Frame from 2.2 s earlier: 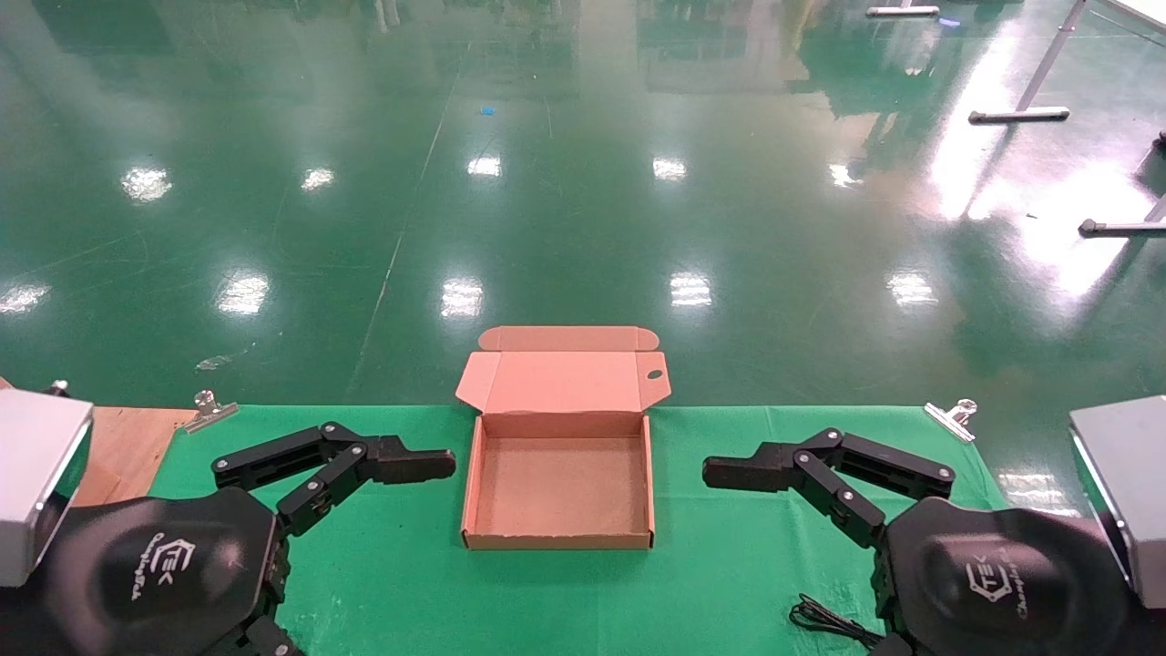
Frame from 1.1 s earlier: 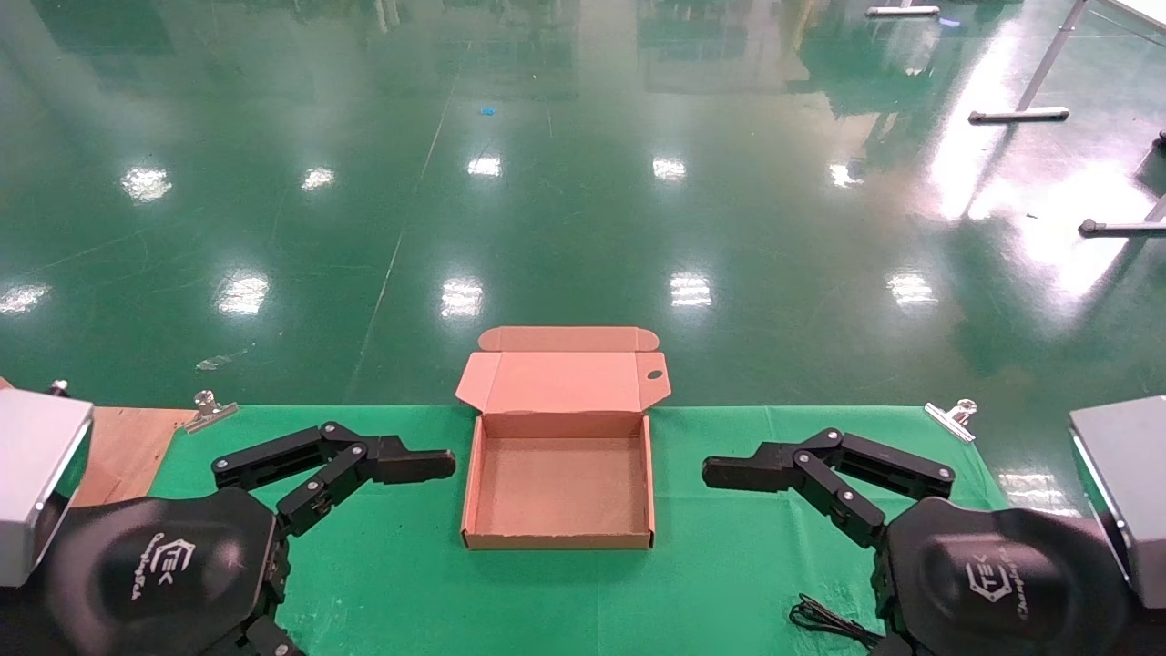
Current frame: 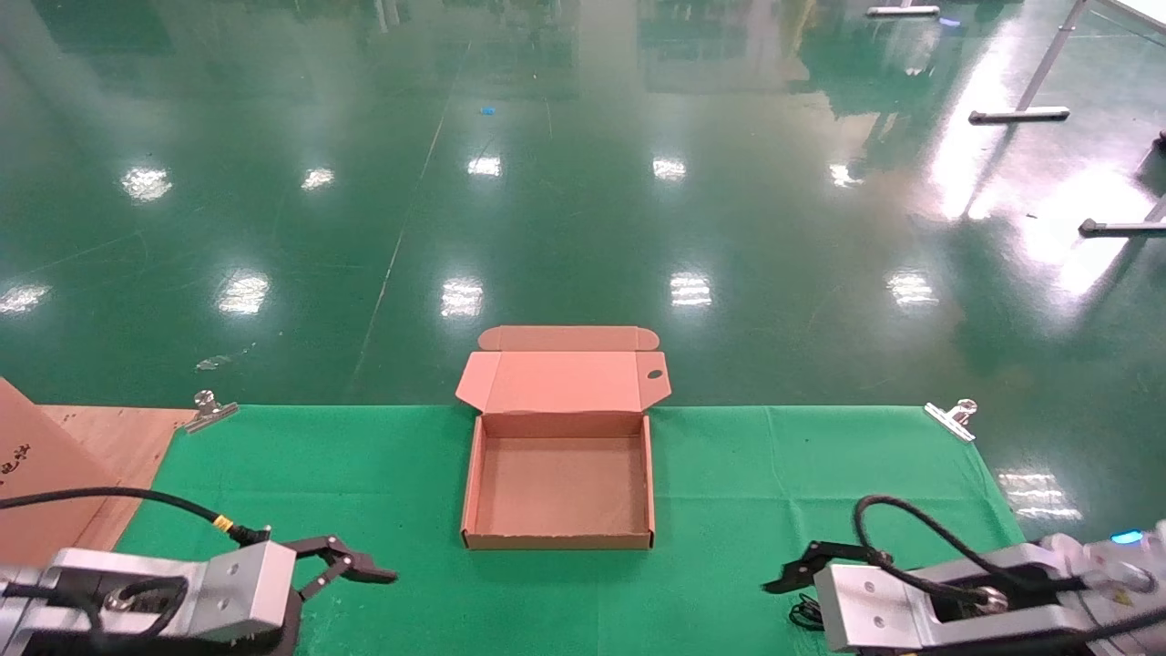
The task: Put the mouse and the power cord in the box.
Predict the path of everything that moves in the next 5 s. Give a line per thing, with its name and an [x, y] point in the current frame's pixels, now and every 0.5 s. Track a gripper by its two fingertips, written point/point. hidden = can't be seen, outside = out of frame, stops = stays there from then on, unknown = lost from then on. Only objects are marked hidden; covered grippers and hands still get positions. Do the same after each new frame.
black wired mouse: [849, 636] [849, 636] [849, 636] [849, 636] [849, 636] [849, 636] [851, 630] [858, 574] [780, 469] [655, 398] [605, 398]
black bundled power cord: hidden [237, 647] [237, 647] [237, 647] [237, 647] [242, 644] [250, 639] [275, 574] [347, 451] [423, 355] [484, 350]
robot's left gripper: outside/[383, 585] outside/[264, 603] outside/[238, 604] outside/[219, 590] outside/[213, 592] outside/[214, 608] [212, 654]/[221, 628] [244, 592]/[252, 572] [316, 464]/[324, 444] [408, 360]/[415, 341] [483, 355]/[486, 338]
robot's right gripper: outside/[777, 627] outside/[864, 613] outside/[855, 621] outside/[852, 610] outside/[848, 610] outside/[846, 616] [857, 646]/[850, 626] [825, 555]/[823, 548] [780, 434]/[778, 428] [660, 358]/[658, 351] [620, 358]/[618, 352]

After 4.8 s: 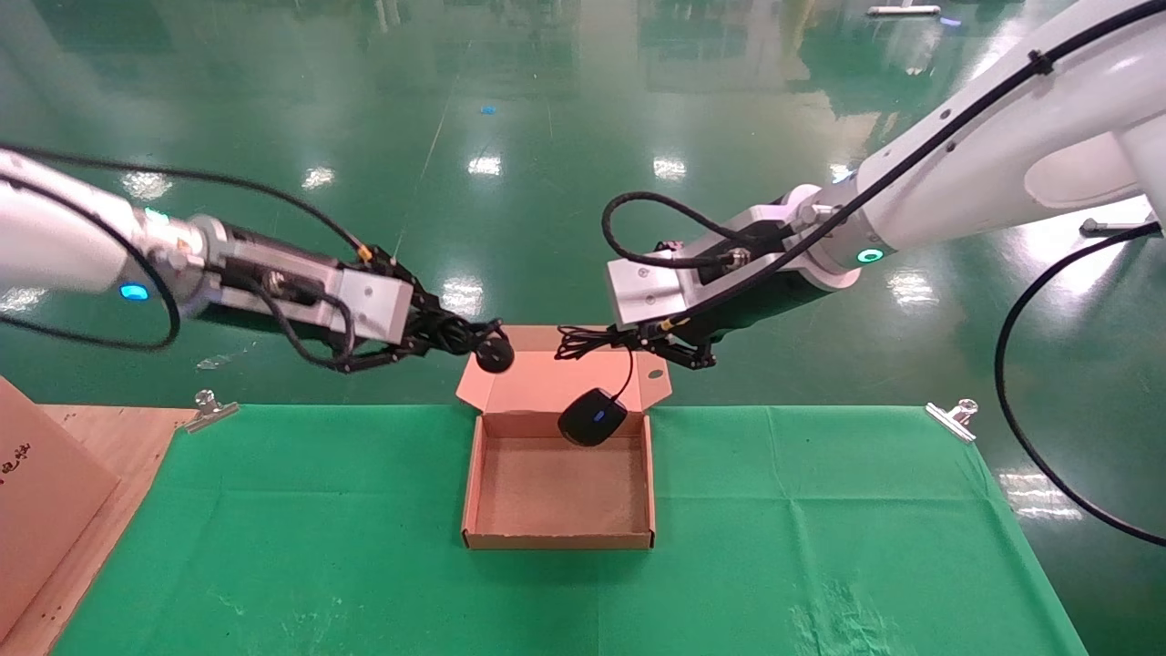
black wired mouse: [592, 395] [625, 401] [641, 428] [657, 456] [648, 456] [612, 464] [555, 470] [533, 467] stops
black bundled power cord: [450, 333] [536, 375] [554, 416] [572, 456] [587, 487] stops
robot's left gripper: [445, 350]/[450, 333] [527, 377]/[530, 362] [545, 445]/[548, 431] [563, 470]/[566, 455] [562, 476]/[565, 451] [539, 452]/[533, 403] [472, 429]/[454, 363] [406, 446]/[386, 376] stops
robot's right gripper: [628, 355]/[626, 349] [621, 368]/[620, 362] [656, 394]/[654, 388] [667, 414]/[665, 408] [647, 424]/[645, 418] [605, 425]/[603, 419] [546, 424]/[544, 418] [524, 432]/[523, 427] [578, 468]/[577, 462] [582, 471]/[580, 461] [582, 488]/[577, 457]

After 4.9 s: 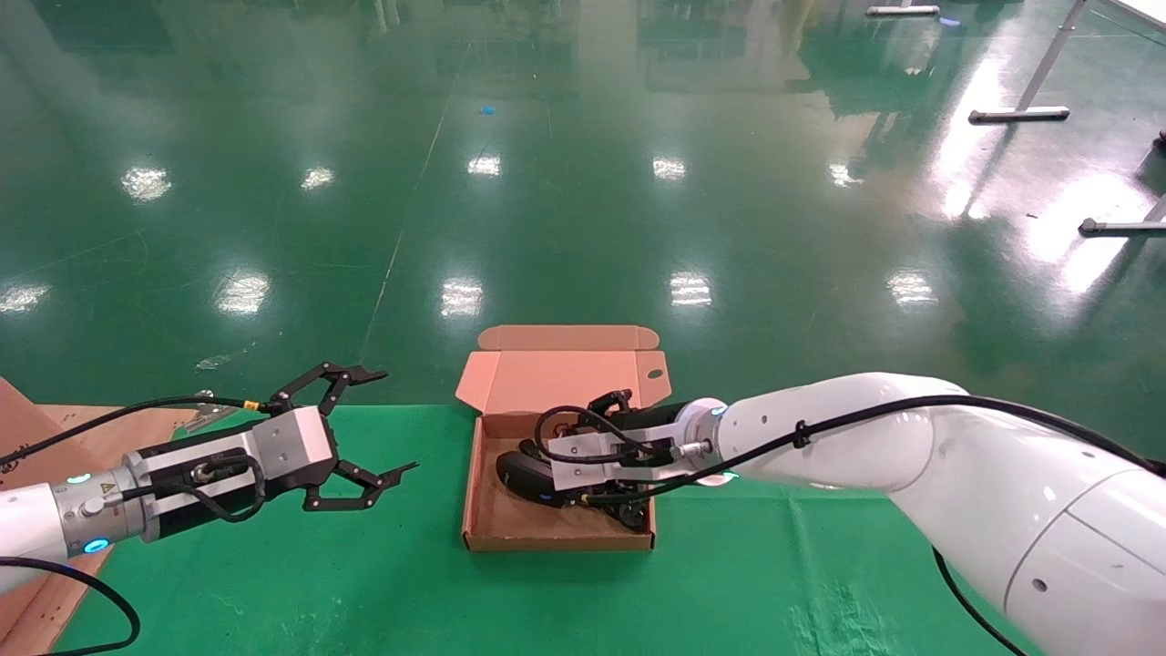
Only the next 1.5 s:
robot's left gripper: [407, 456]/[386, 386] [427, 439]/[400, 365] [441, 436]/[410, 351] [443, 476]/[419, 371]
robot's right gripper: [583, 479]/[578, 455] [565, 539]/[567, 483] [552, 571]/[571, 491] [581, 577]/[606, 480]

